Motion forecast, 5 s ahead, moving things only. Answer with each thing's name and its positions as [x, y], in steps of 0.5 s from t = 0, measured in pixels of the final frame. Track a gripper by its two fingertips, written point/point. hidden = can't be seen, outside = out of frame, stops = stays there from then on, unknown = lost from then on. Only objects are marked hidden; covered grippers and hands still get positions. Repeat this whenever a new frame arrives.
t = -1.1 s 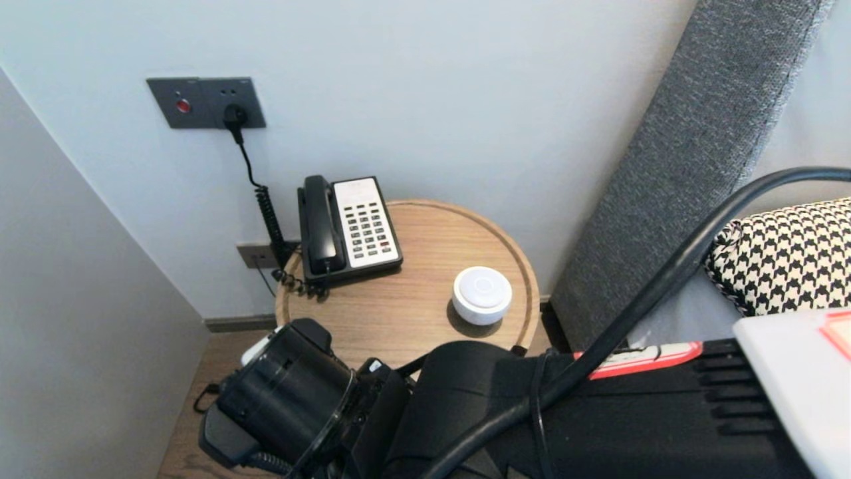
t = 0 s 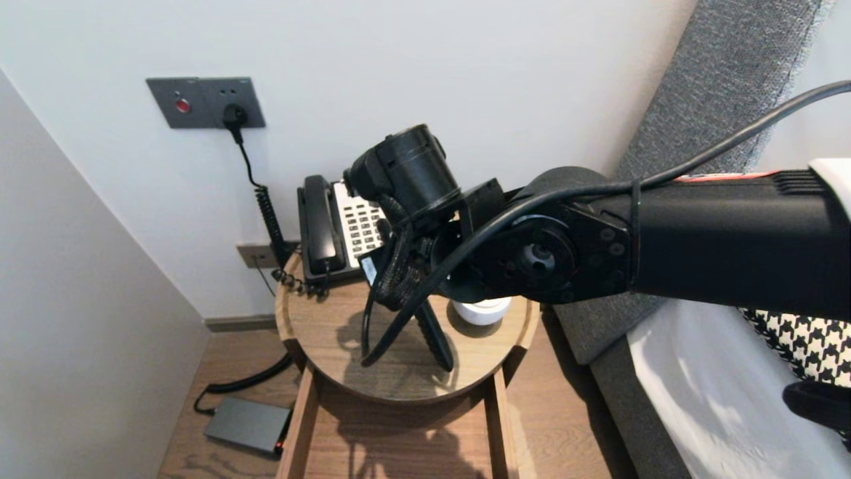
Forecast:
black remote control: [422, 310] [422, 296] [415, 306] [402, 312] [399, 319] stops
robot's right gripper: [387, 254]/[400, 248] [391, 243]/[403, 238] [379, 270]/[390, 264] [367, 274]/[387, 262] [350, 273]/[396, 245] [359, 237]/[419, 205] [398, 259]/[406, 256] [496, 370]/[499, 369] outside outside outside

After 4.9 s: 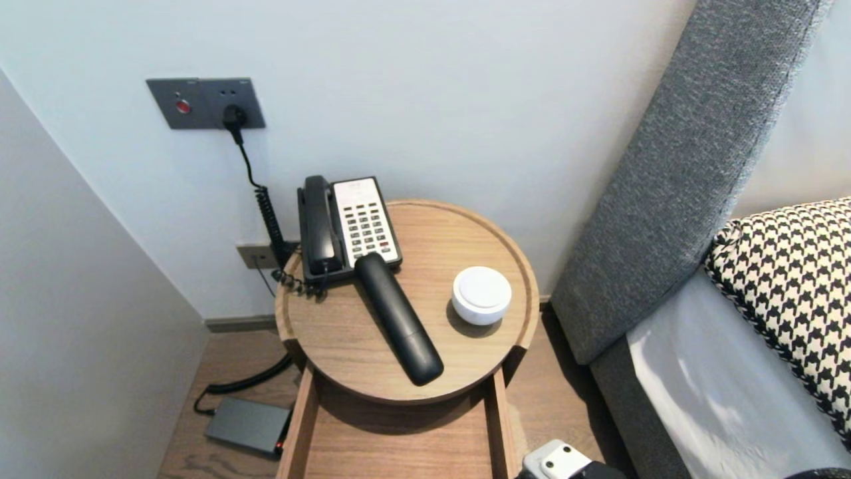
wooden nightstand drawer: [398, 442] [399, 424] [401, 405] [403, 389] stops
robot's right gripper: outside outside [489, 445]/[491, 444] [478, 399]/[480, 398] [492, 405]/[494, 404] [551, 404]/[553, 403] [695, 391]/[698, 391] [826, 422]/[830, 422] outside outside outside

